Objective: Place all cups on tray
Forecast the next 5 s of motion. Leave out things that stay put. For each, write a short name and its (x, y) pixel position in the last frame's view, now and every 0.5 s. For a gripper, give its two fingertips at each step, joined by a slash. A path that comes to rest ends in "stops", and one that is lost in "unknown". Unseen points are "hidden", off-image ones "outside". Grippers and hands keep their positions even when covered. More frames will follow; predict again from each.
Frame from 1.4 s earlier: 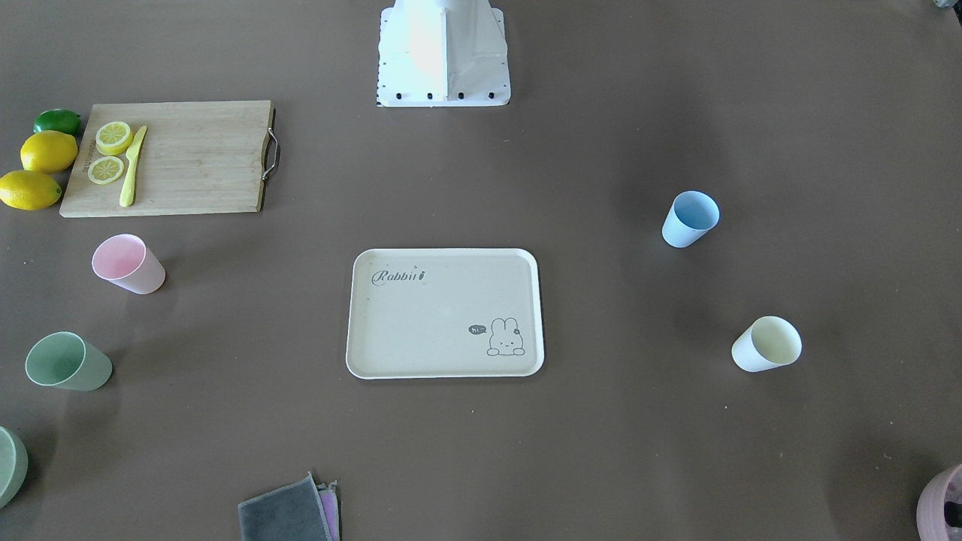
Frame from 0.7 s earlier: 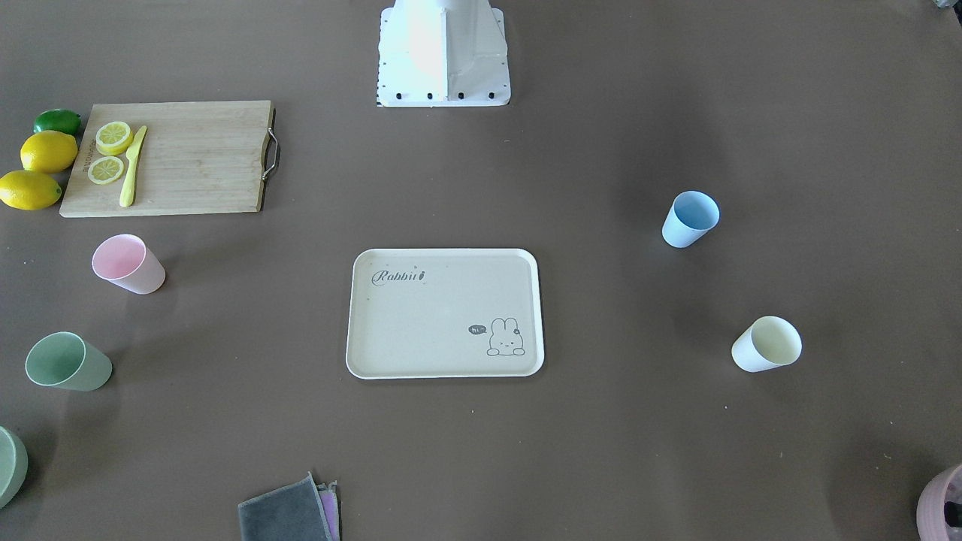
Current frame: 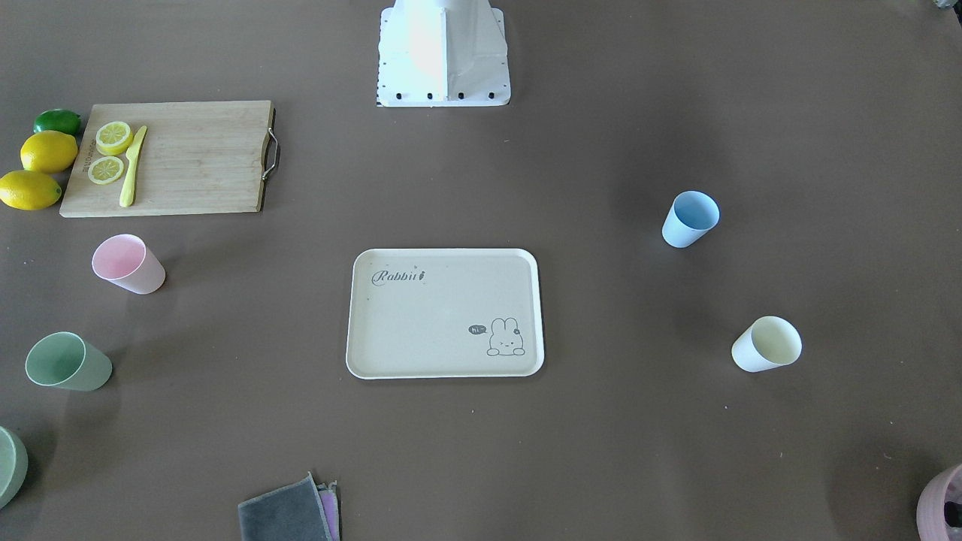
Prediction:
cream cup: (767, 344) (767, 344) (767, 344) (767, 344) (767, 344) (767, 344) (748, 342) (681, 336) (614, 329) (568, 327) (537, 330)
robot's left gripper: outside outside outside (945, 300)/(887, 286) (863, 344)/(808, 332) (833, 356)/(783, 345) (788, 351)/(773, 347) (751, 359)/(749, 359) (606, 336)/(604, 336) (531, 332)/(530, 332) (527, 329)/(512, 328)
robot's right gripper: outside outside outside outside (52, 293)/outside stops

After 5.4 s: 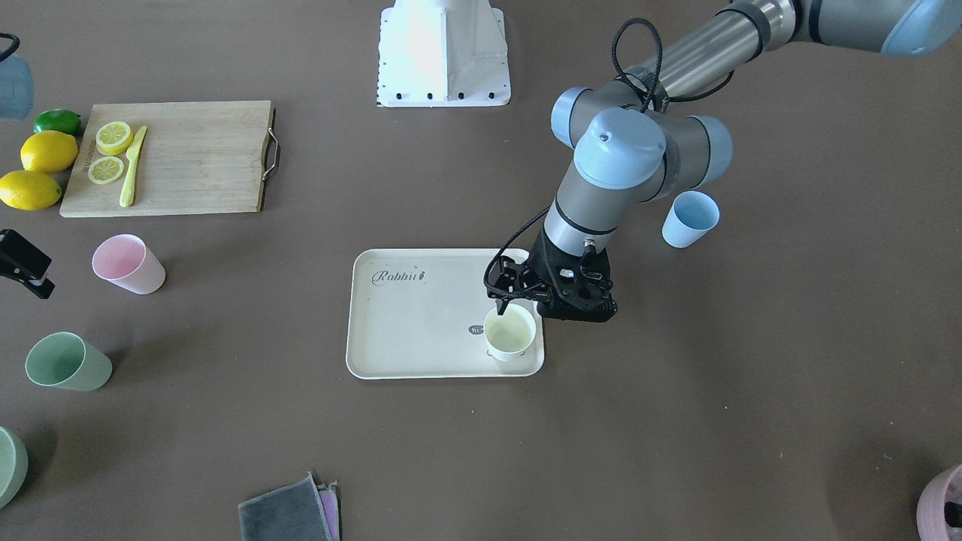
blue cup: (690, 219) (690, 219) (690, 219) (690, 219) (690, 219) (685, 220) (637, 225) (589, 231) (547, 239) (514, 252) (503, 258)
robot's left gripper: (557, 320)/(501, 314) (649, 282)/(592, 274) (733, 242)/(679, 228) (759, 239)/(708, 224) (746, 238)/(707, 227) (724, 235)/(695, 224) (696, 231)/(695, 230) (633, 242)/(631, 242) (547, 255)/(545, 255) (522, 267)/(521, 267) (538, 275)/(506, 267)

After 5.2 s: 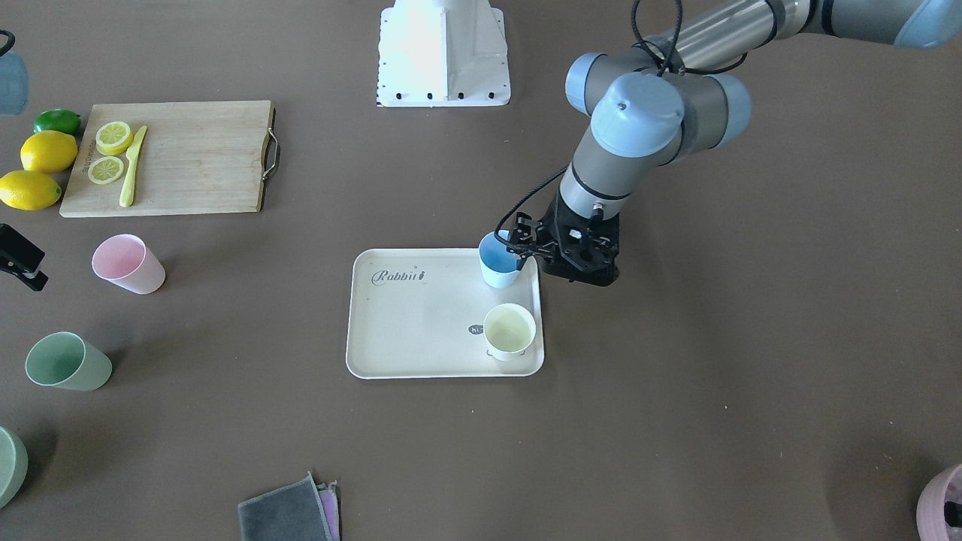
pink cup: (128, 264) (128, 264) (131, 265) (163, 269) (195, 273) (232, 277) (310, 277) (373, 278) stops
robot's left gripper: (567, 282)/(524, 272) (711, 300)/(648, 281) (741, 305)/(676, 286) (741, 306)/(676, 286) (739, 305)/(675, 286) (737, 305)/(672, 284) (734, 304)/(670, 284) (730, 303)/(666, 283) (723, 302)/(660, 281) stops
robot's right gripper: (39, 283)/outside (78, 254)/(18, 250) (112, 259)/(58, 255) (105, 267)/(85, 265) (121, 267)/(118, 267) (218, 276)/(215, 276) (325, 274)/(323, 273) (368, 275)/(346, 270) (331, 299)/(276, 289) (130, 361)/(58, 366) (49, 355)/outside

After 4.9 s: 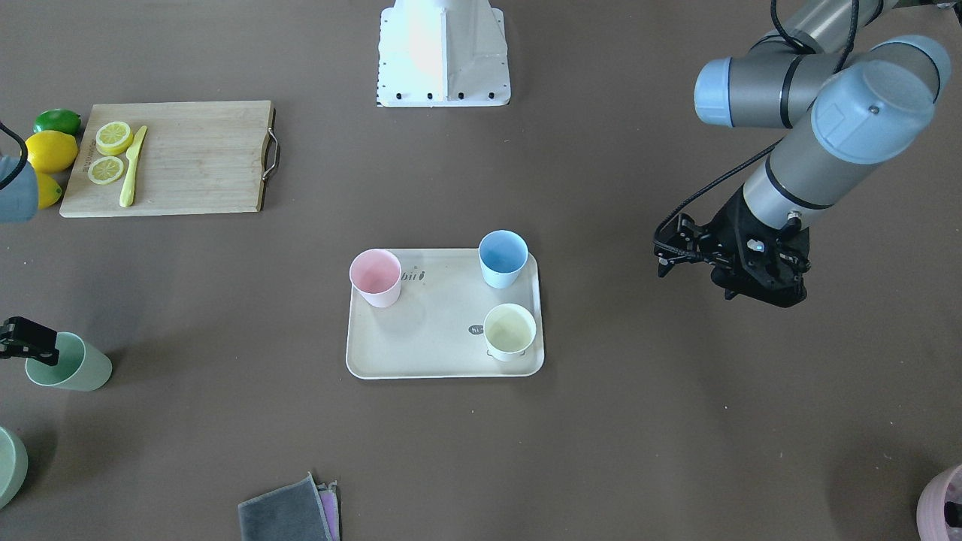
green cup: (68, 362) (68, 362) (75, 360) (120, 352) (225, 341) (330, 330) (375, 325) stops
robot's left gripper: (720, 300)/(659, 279) (718, 299)/(658, 278) (717, 299)/(657, 278) (716, 298)/(655, 277) (714, 298)/(654, 276) (712, 297)/(653, 276) (707, 294)/(647, 274) (712, 295)/(652, 277) (739, 298)/(678, 282) (755, 301)/(693, 285) (783, 291)/(722, 279)
robot's right gripper: (52, 357)/outside (56, 354)/outside (71, 357)/(36, 362) (84, 359)/(82, 359) (223, 350)/(221, 350) (340, 324)/(338, 323) (352, 330)/(331, 325) (287, 351)/(224, 343) (16, 316)/outside outside outside

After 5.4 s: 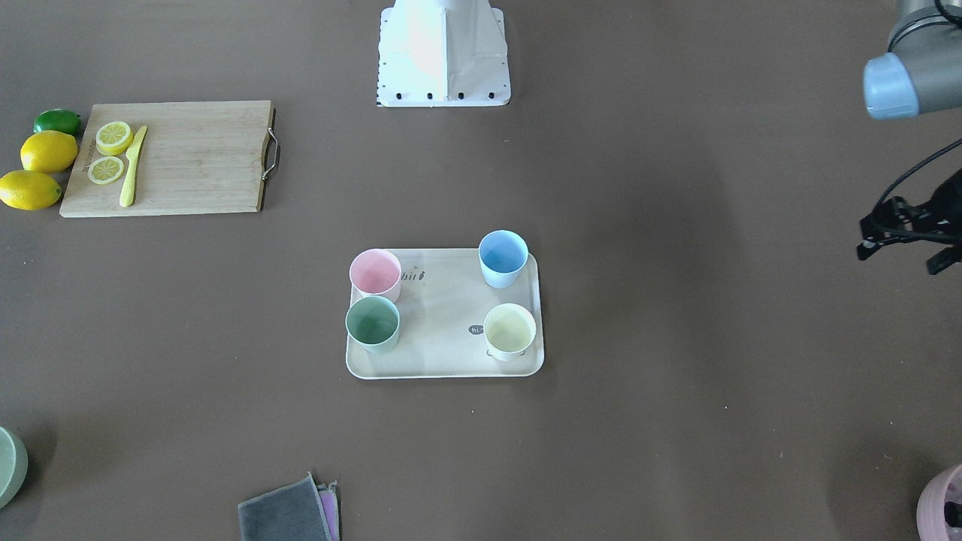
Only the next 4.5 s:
robot's left gripper: (919, 277)/(854, 263) outside outside outside outside stops

